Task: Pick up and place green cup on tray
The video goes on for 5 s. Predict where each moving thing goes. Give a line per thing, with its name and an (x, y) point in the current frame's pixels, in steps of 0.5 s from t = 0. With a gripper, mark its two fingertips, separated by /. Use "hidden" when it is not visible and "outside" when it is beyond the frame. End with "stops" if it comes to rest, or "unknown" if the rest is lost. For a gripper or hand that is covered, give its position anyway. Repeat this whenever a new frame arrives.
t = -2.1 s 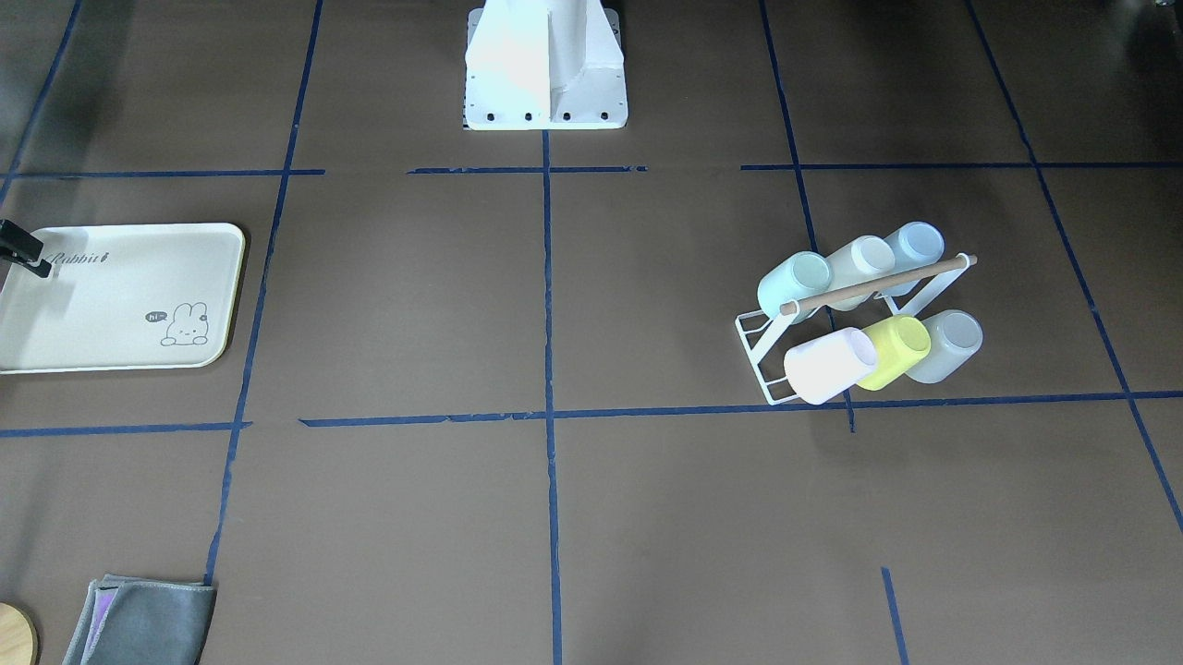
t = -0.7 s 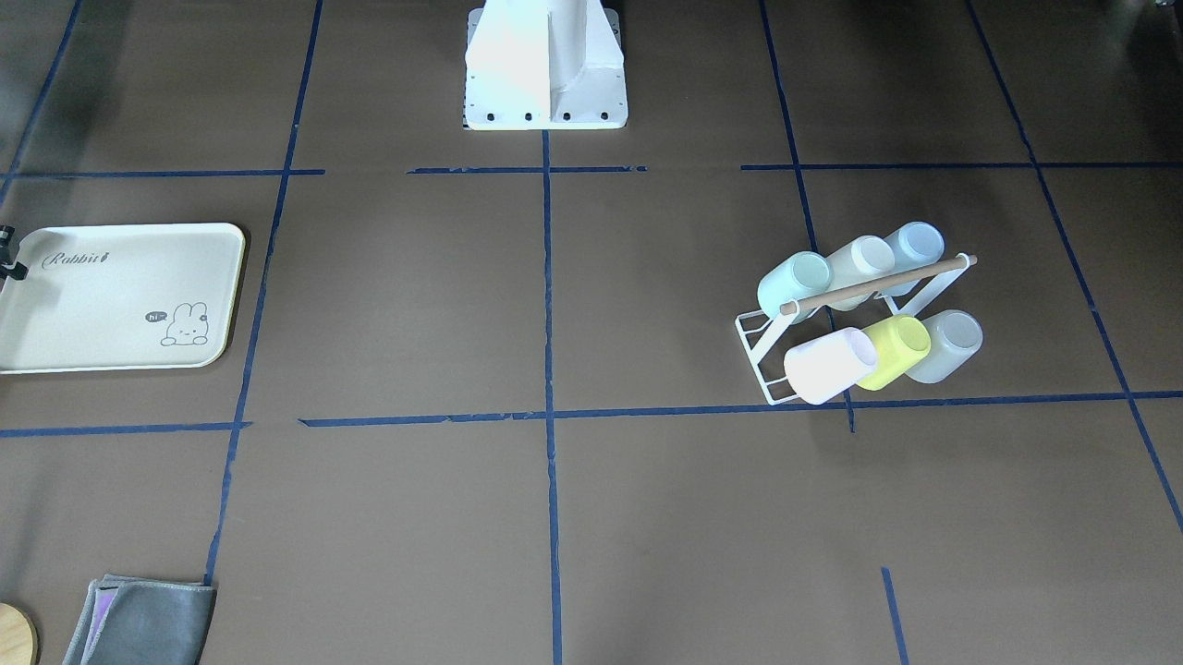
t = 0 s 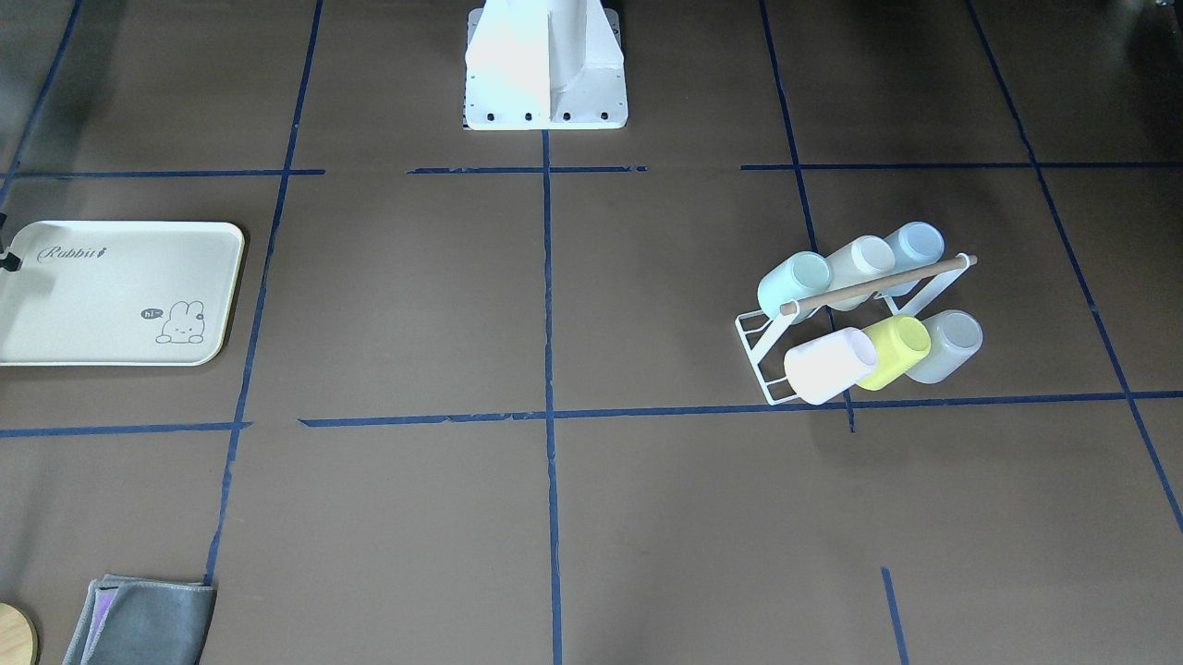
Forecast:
white rabbit tray: (116, 292) (105, 291) (88, 282) (119, 307) (222, 319) (365, 311) (483, 301) (538, 290) (562, 290) stops
left gripper: (17, 264)/(9, 270) outside outside (28, 281)/(18, 290) (109, 279)/(99, 288) (250, 277)/(241, 285) (369, 272)/(360, 279) (432, 259)/(424, 266) (464, 256)/(433, 264) (451, 257)/(392, 263) (407, 253)/(335, 251)

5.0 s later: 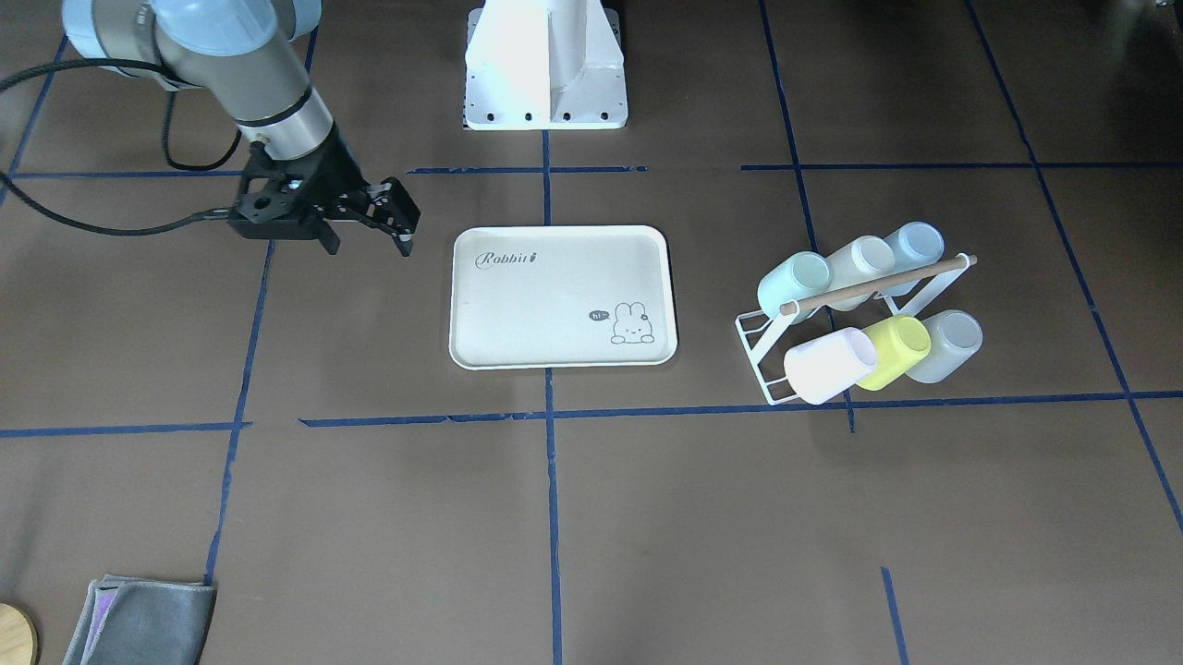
left gripper: (407, 253)/(335, 251) (342, 268)/(263, 265) (282, 281)/(199, 277) (236, 287)/(150, 284) (189, 294)/(102, 291) (160, 299)/(70, 297) (155, 301)/(64, 299) stops
right gripper: outside outside (1091, 264)/(1160, 242) (1039, 242)/(1080, 217) (987, 221)/(1000, 192) (905, 205)/(918, 176) (811, 203)/(854, 176) (790, 213)/(839, 186) (769, 224)/(825, 195) (753, 242)/(812, 212) (746, 262)/(807, 232)

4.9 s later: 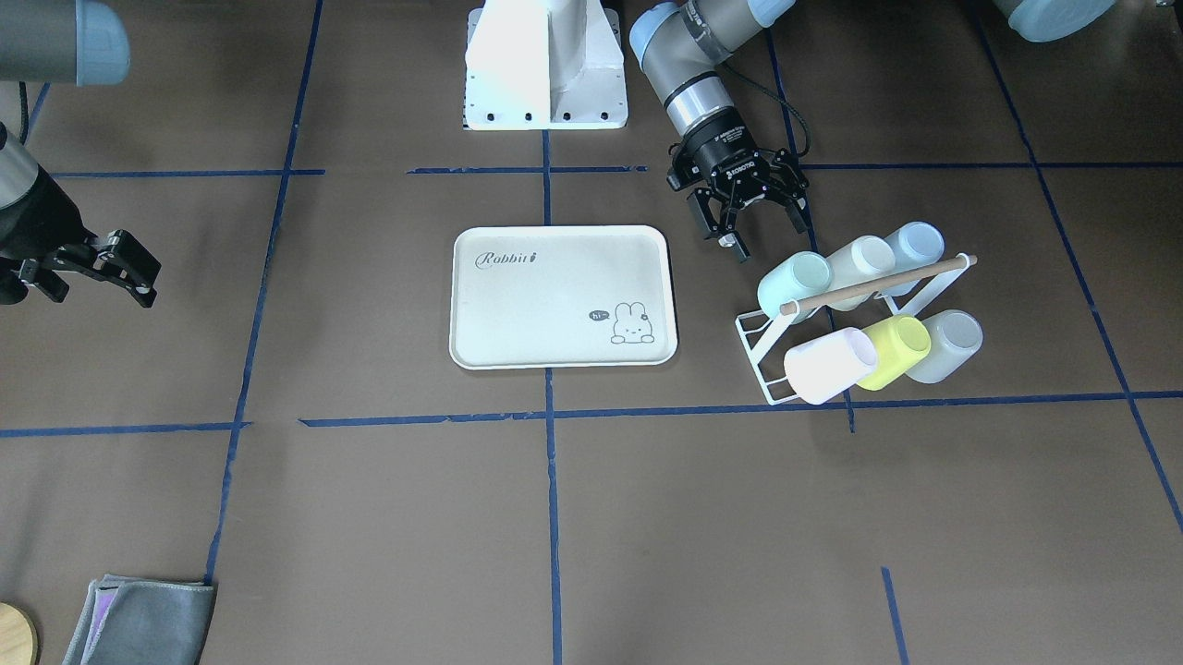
right gripper: (743, 257)/(804, 227) (754, 275)/(814, 243) (762, 291)/(821, 257) (764, 300)/(822, 265) (767, 302)/(822, 269) (770, 305)/(821, 272) (773, 307)/(821, 275) (773, 307)/(821, 274) (775, 304)/(823, 271) (778, 298)/(827, 265) (780, 291)/(831, 257)

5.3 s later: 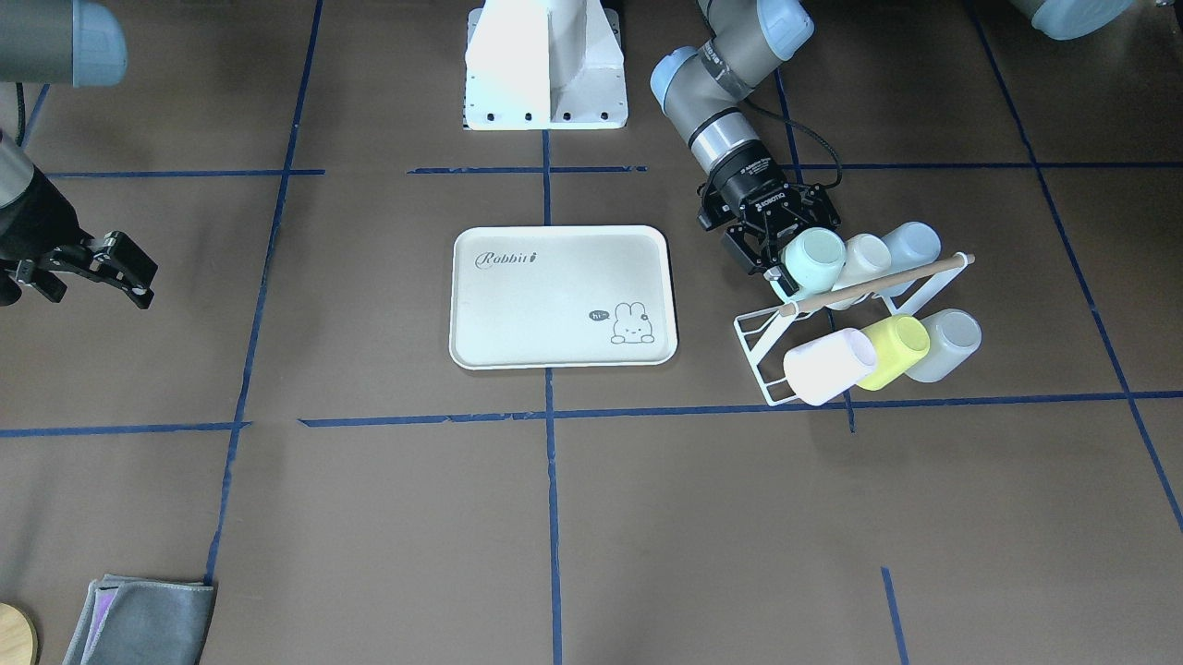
mint green cup: (810, 266) (817, 258) (825, 244) (834, 213) (843, 181) (823, 181) (790, 187) (721, 208) (651, 230) (600, 249) (573, 267)
right gripper: (782, 286)/(834, 253) (793, 280)/(842, 243) (804, 266)/(849, 227) (816, 233)/(853, 195) (828, 199)/(856, 163) (819, 199)/(827, 164) (796, 206)/(784, 171) (735, 230)/(708, 194) (674, 254)/(631, 218) (627, 276)/(578, 236) (596, 296)/(556, 248)

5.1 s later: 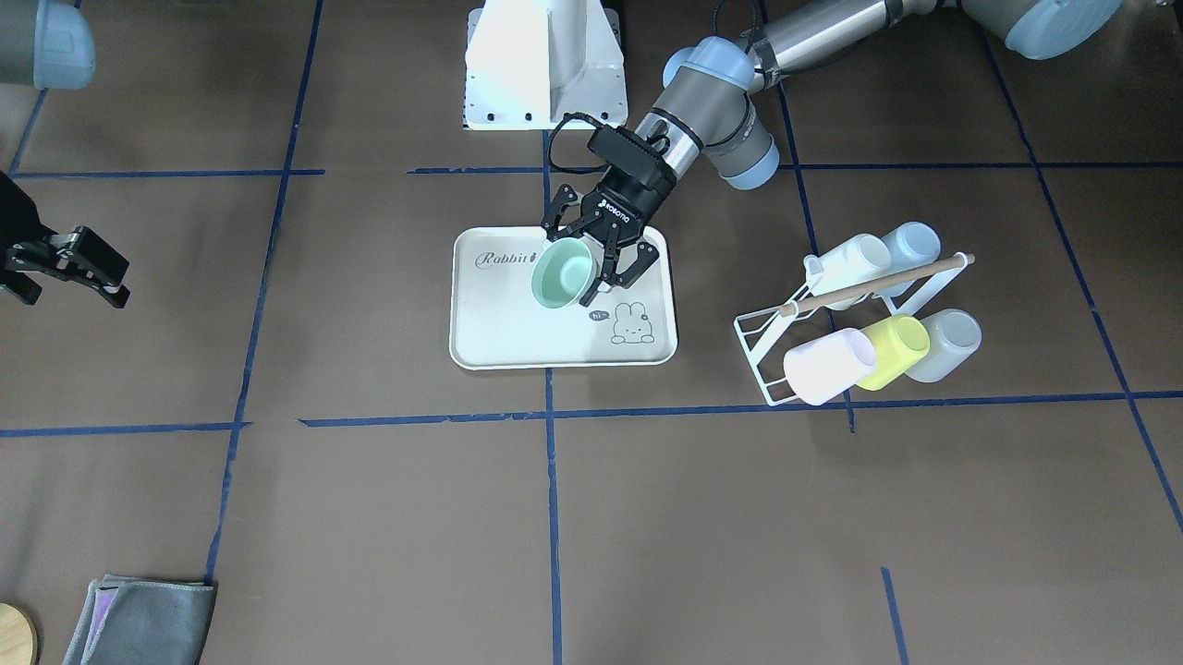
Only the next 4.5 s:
mint green cup: (566, 272) (558, 280) (550, 289) stops
right gripper: (588, 301)/(549, 251) (578, 308)/(541, 259) (569, 315)/(533, 267) (565, 320)/(529, 271) (567, 321)/(529, 271) (569, 321)/(529, 270) (570, 321)/(527, 269) (571, 321)/(526, 268) (572, 321)/(522, 271) (575, 321)/(518, 276)

